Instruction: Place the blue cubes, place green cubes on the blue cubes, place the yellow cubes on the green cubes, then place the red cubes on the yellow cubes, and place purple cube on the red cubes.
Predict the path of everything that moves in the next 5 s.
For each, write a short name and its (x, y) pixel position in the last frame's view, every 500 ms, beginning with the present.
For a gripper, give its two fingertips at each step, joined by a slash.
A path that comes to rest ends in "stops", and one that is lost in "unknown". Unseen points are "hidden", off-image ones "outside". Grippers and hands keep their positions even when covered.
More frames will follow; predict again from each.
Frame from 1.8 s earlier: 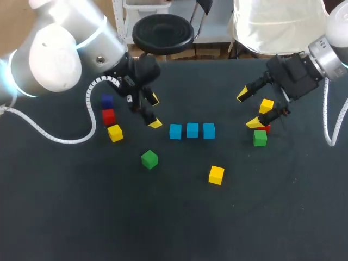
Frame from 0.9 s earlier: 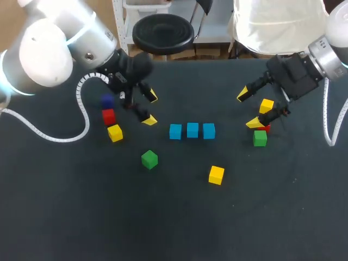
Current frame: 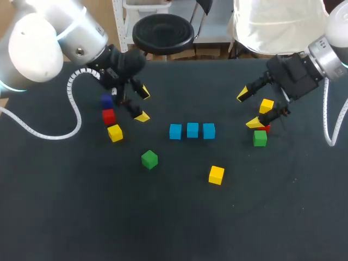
robot's right gripper: (248, 125)/(240, 100) (231, 126)/(225, 103) (225, 126)/(221, 102) (258, 130)/(251, 105) (278, 148)/(270, 120) (270, 157)/(263, 129) (265, 159)/(260, 132) (267, 155)/(262, 127) (267, 152)/(261, 125) (264, 155)/(259, 130) (263, 148)/(261, 134)

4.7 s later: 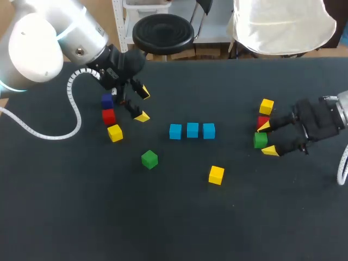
green cube: (260, 140) (261, 142) (257, 139) (241, 130) (223, 121) (218, 118) (212, 125) (206, 130) (204, 122) stops
robot's right gripper: (263, 150)/(260, 133) (263, 148)/(260, 133) (259, 145)/(257, 136) (245, 132)/(242, 123) (221, 125)/(218, 116) (219, 122)/(216, 114) (215, 125)/(213, 116) (205, 134)/(203, 125) (203, 126)/(202, 118) (202, 126)/(201, 119) (204, 130)/(202, 122)

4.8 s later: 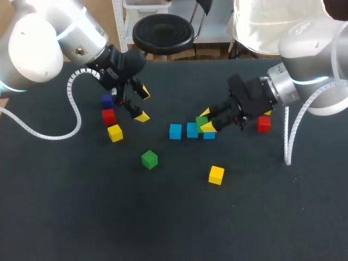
robot's right gripper: (202, 129)/(201, 121) (204, 129)/(203, 121) (203, 129)/(202, 121) (203, 128)/(202, 121) (203, 127)/(201, 120) (202, 127)/(201, 120) (202, 127)/(201, 120) (203, 126)/(201, 119) (202, 127)/(201, 119) (205, 130)/(201, 109) (213, 134)/(208, 111)

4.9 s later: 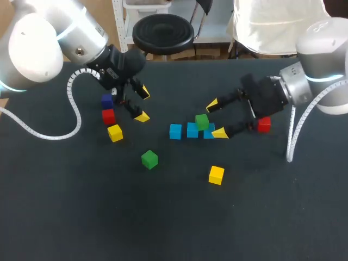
robot's right gripper: (213, 134)/(208, 111) (208, 130)/(202, 107) (203, 125)/(200, 113) (204, 125)/(202, 117) (205, 126)/(204, 117) (203, 125)/(203, 117) (203, 125)/(202, 117) (203, 126)/(203, 118) (203, 125)/(202, 117) (202, 126)/(201, 116) (206, 131)/(204, 107)

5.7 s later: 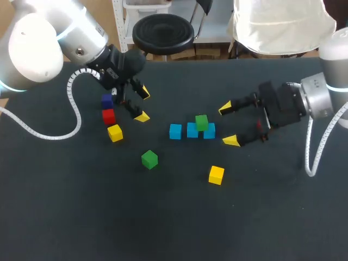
robot's left gripper: (147, 97)/(146, 118) (147, 97)/(146, 118) (147, 97)/(146, 118) (147, 97)/(146, 118) (156, 102)/(147, 126) (146, 128)/(131, 154) (146, 137)/(125, 161) (146, 137)/(125, 161) (155, 150)/(130, 173) (163, 146)/(140, 167) (157, 146)/(138, 163)
robot's right gripper: (224, 140)/(221, 113) (226, 132)/(221, 106) (230, 130)/(224, 103) (238, 122)/(231, 96) stops

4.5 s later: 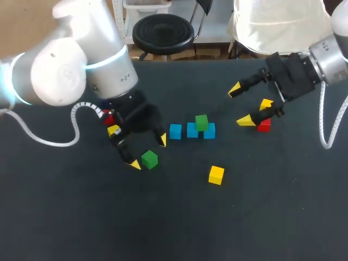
green cube: (150, 159) (150, 159) (150, 160) (150, 160) (149, 160) (148, 157) (149, 152) (152, 143) (156, 137) (162, 132) (165, 129)
robot's left gripper: (163, 146)/(140, 167) (157, 146)/(138, 163) (154, 152)/(141, 164) (160, 147)/(138, 168) (154, 154)/(146, 163) (150, 151)/(145, 159) (153, 143)/(149, 152) (154, 133)/(150, 143) (154, 133)/(150, 143) (157, 129)/(155, 139) (170, 118)/(171, 127)

